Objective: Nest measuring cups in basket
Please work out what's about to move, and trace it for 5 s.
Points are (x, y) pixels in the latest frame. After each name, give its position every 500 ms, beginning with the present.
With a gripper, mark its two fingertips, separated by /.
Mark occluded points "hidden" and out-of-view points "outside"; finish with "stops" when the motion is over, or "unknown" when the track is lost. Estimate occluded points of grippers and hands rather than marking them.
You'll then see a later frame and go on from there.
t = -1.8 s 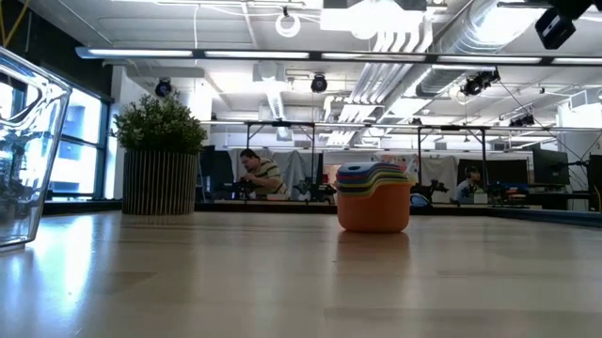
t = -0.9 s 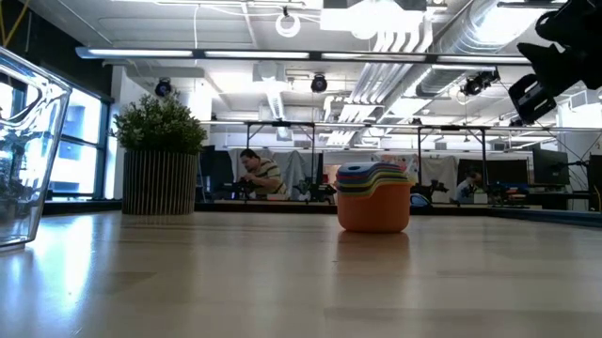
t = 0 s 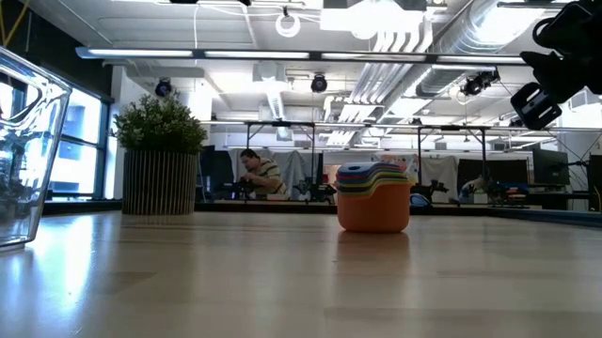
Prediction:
stack of colorful measuring cups: (373, 197) (373, 197) (373, 197) (373, 197) (373, 197) (373, 197) (373, 197) (367, 197) (356, 197) (345, 196) (295, 195)
robot's left gripper: (250, 6)/(255, 0) (285, 15)/(289, 8) (311, 53)/(316, 46) (347, 95)/(355, 89) (409, 60)/(416, 52) (415, 116)/(421, 111) (376, 147)/(382, 143) (369, 170)/(374, 167) (362, 180)/(367, 177) (337, 187)/(343, 185) (279, 196)/(285, 195)

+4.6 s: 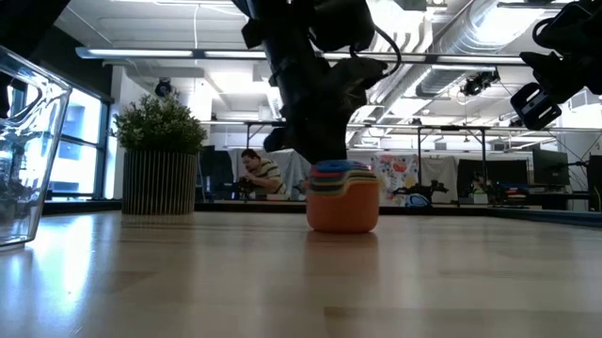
stack of colorful measuring cups: (342, 196) (283, 195) (233, 193) (224, 192) stops
robot's left gripper: (328, 189)/(334, 187) (264, 197)/(269, 196) (224, 179)/(229, 179) (230, 139)/(236, 137) (259, 144)/(266, 140) (242, 166)/(249, 164) (252, 161)/(259, 158) (226, 87)/(235, 84) (194, 88)/(213, 86) (169, 123)/(235, 119) (164, 169)/(234, 169)

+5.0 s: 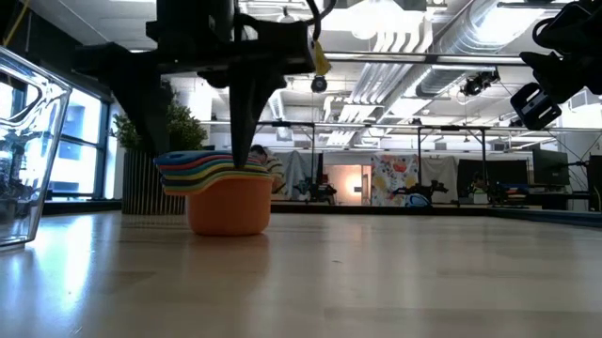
stack of colorful measuring cups: (220, 192) (220, 192) (220, 192) (222, 192) (222, 192) (224, 192) (225, 192) (226, 191) (226, 191) (228, 189) (234, 188)
robot's left gripper: (164, 169)/(234, 169) (171, 201)/(239, 200) (170, 202)/(225, 203) (180, 202)/(215, 203) (178, 202)/(212, 203) (180, 202)/(212, 203) (183, 202)/(215, 202) (181, 202)/(212, 202) (180, 202)/(210, 202) (186, 196)/(216, 195) (186, 194)/(215, 193)

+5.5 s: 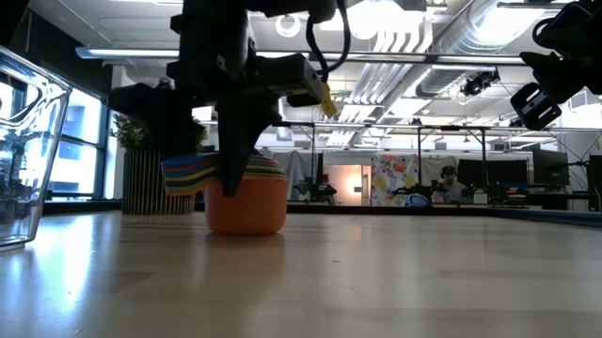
stack of colorful measuring cups: (236, 192) (246, 193) (253, 193) (252, 193) (254, 189) (254, 185) (253, 179) (252, 177) (246, 177) (243, 186) (255, 192)
robot's left gripper: (185, 196)/(223, 196) (204, 196)/(240, 196) (212, 196)/(239, 196) (206, 196)/(233, 196) (209, 190)/(236, 189) (204, 189)/(231, 188) (206, 176)/(233, 173) (203, 175)/(230, 172) (202, 172)/(229, 170) (188, 178)/(224, 174) (203, 176)/(240, 170)

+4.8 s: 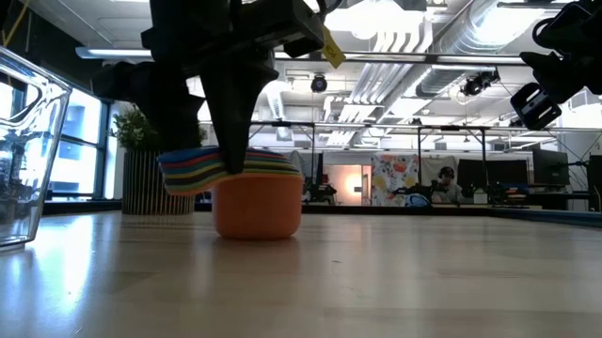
stack of colorful measuring cups: (243, 192) (268, 193) (271, 193) (271, 193) (271, 193) (271, 193) (271, 193) (273, 193) (273, 193) (272, 193) (267, 193)
robot's left gripper: (198, 177)/(230, 173) (236, 157)/(277, 142) (245, 66)/(285, 36) (268, 53)/(305, 20) (274, 83)/(323, 49) (242, 56)/(297, 30) (237, 135)/(307, 116) (247, 175)/(329, 155) (241, 218)/(326, 204) (214, 225)/(298, 218) (221, 226)/(267, 224)

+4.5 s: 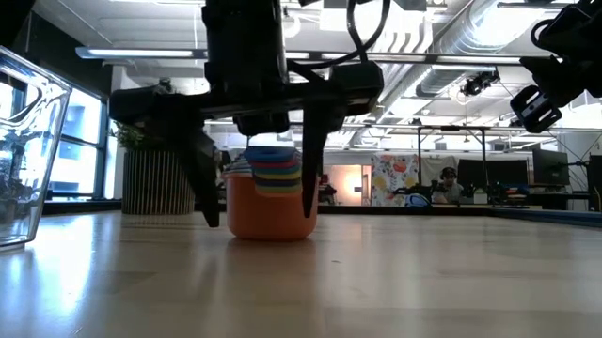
stack of colorful measuring cups: (272, 193) (267, 193) (262, 192) (262, 192) (267, 188) (278, 175) (280, 175) (282, 173) (293, 167) (303, 167) (297, 167)
robot's left gripper: (214, 225)/(298, 218) (221, 226)/(267, 224) (221, 226)/(255, 225) (220, 226)/(252, 225) (215, 222)/(246, 221) (223, 203)/(249, 200) (223, 203)/(248, 200) (223, 202)/(246, 200) (240, 198)/(263, 194) (260, 194)/(280, 189) (258, 194)/(274, 190)

